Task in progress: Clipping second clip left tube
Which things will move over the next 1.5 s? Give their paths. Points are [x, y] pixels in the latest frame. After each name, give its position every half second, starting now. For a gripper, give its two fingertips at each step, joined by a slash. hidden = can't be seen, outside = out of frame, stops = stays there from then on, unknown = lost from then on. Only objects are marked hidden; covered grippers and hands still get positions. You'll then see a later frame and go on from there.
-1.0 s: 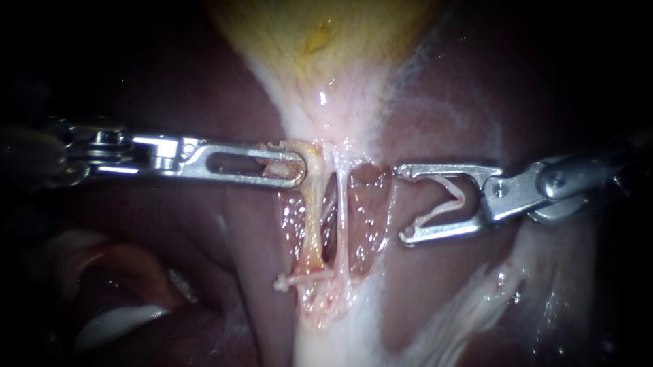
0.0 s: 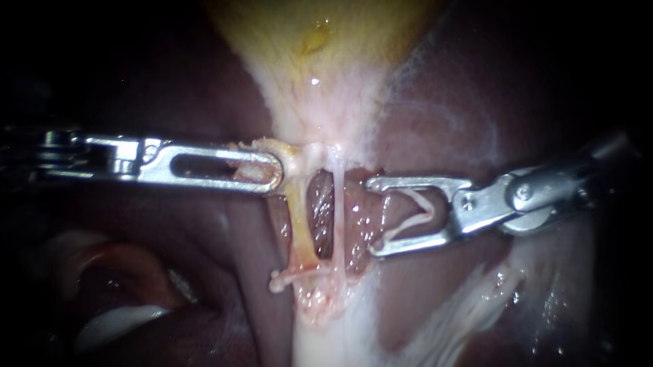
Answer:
white surgical clip: [404, 215] [347, 245] [314, 260] [296, 266]
right gripper: [367, 183]/[371, 251] [324, 214]/[313, 279] [290, 240]/[277, 286] [261, 264]/[257, 278]

